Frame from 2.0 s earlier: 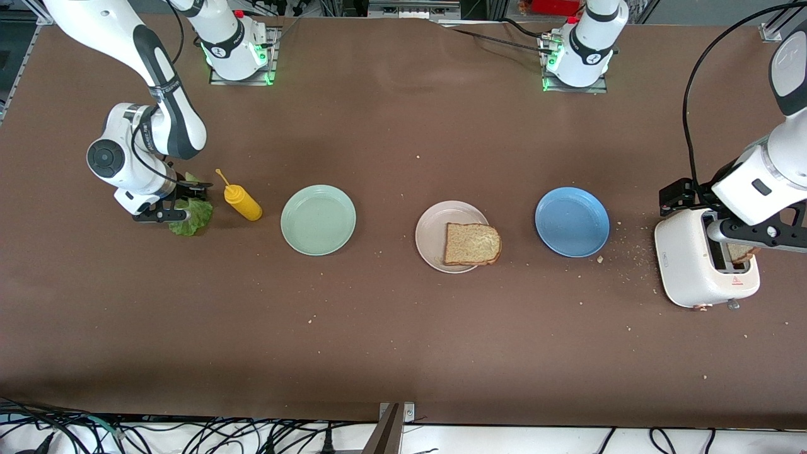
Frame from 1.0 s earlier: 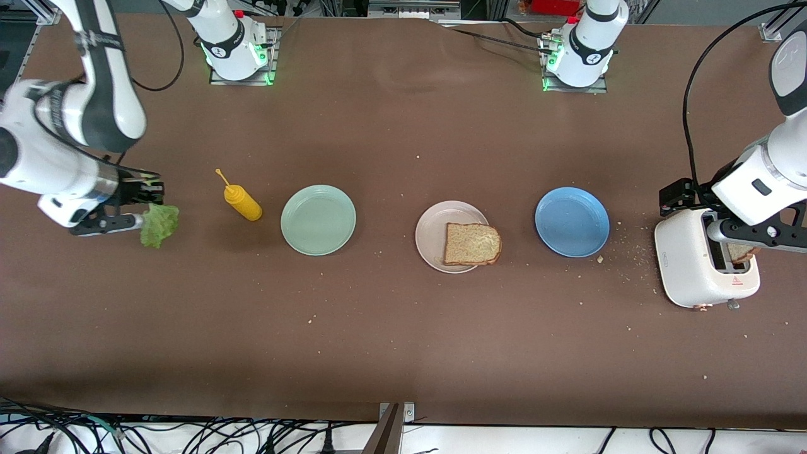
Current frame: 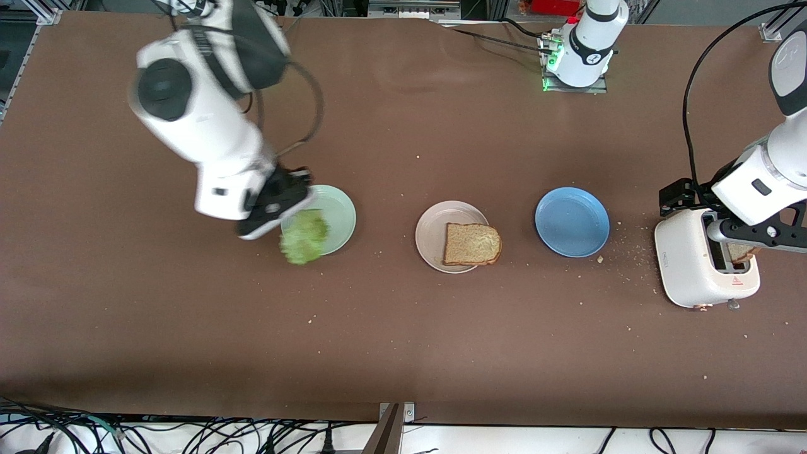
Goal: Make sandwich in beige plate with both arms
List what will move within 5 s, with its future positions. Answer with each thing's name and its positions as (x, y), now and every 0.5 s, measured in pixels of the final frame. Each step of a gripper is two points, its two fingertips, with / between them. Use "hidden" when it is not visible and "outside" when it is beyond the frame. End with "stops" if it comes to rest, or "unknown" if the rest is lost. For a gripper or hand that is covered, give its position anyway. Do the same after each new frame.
green lettuce leaf: (303, 233) (417, 243) (476, 234) (470, 240) (469, 241) (470, 242) (466, 245) stops
robot's right gripper: (292, 212)/(294, 210) (403, 227)/(404, 225) (461, 224)/(462, 222) (448, 234)/(448, 233) (456, 229)/(456, 228) (453, 233)/(454, 232) (447, 242)/(457, 225) (444, 252)/(461, 228) (409, 253)/(435, 225) (316, 244)/(352, 215) (165, 228)/(211, 209)

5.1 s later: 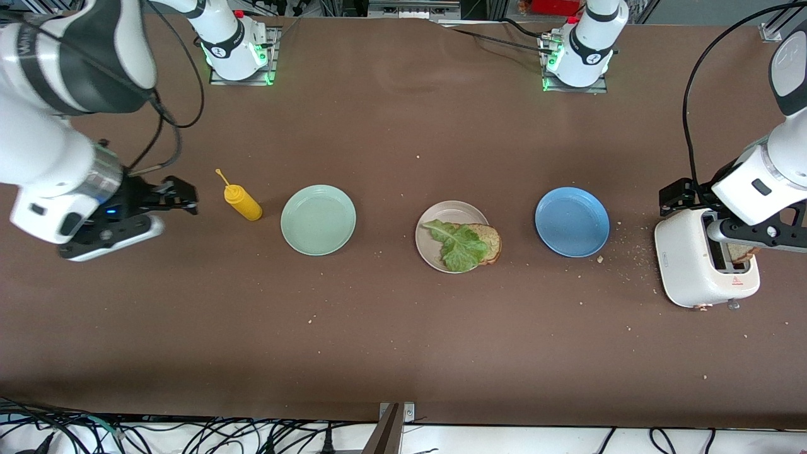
robot's left gripper: (664, 210)/(716, 217) (666, 211)/(718, 217) (666, 211)/(718, 217) (669, 211)/(722, 217) (681, 213)/(733, 218) (719, 230)/(767, 234) (767, 239)/outside (755, 241)/(793, 244) (739, 242)/(772, 244) (742, 238)/(748, 238) (748, 234)/(753, 234)
robot's right gripper: (146, 227)/(193, 210) (95, 222)/(144, 212) (109, 219)/(152, 216) (104, 217)/(150, 214) (95, 222)/(141, 221) (83, 219)/(127, 220) (82, 219)/(127, 221) (75, 218)/(121, 221) (72, 214)/(119, 217) stops

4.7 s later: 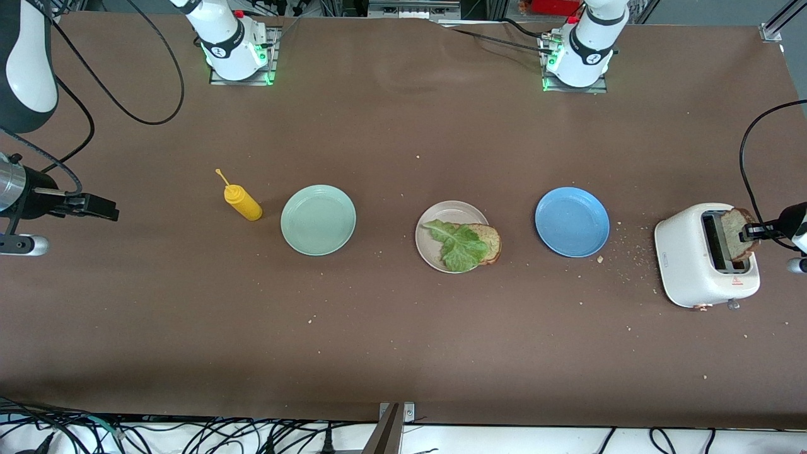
slice of toast: (736, 235) (748, 228) (737, 222) (628, 218) (531, 216) (484, 222) (462, 235) (463, 235) stops
robot's left gripper: (741, 237)/(747, 237) (759, 227)/(763, 227) (751, 218)/(756, 219) (634, 221)/(637, 222) (531, 217)/(533, 218) (495, 231)/(497, 232) (473, 238)/(474, 239) (471, 236)/(480, 242) (482, 236)/(500, 249) (502, 239)/(525, 258) (558, 240)/(595, 259)

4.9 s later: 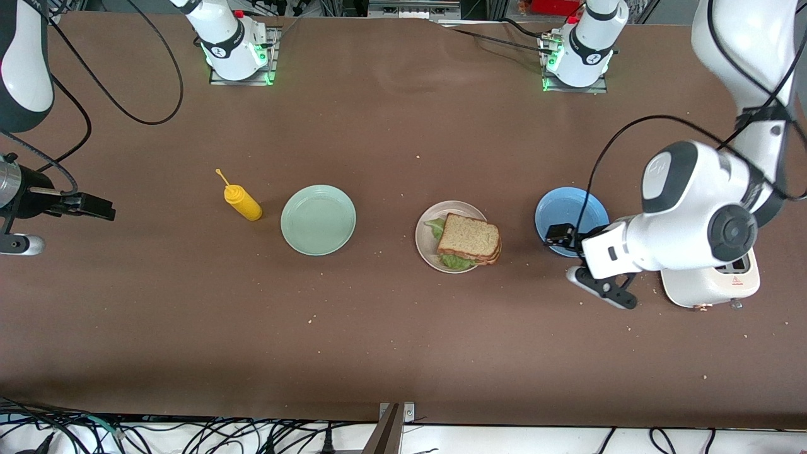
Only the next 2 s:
robot's left gripper: (548, 241)/(582, 260) (595, 205)/(642, 219) (625, 185)/(677, 195) (628, 145)/(680, 153) (628, 157)/(679, 165)

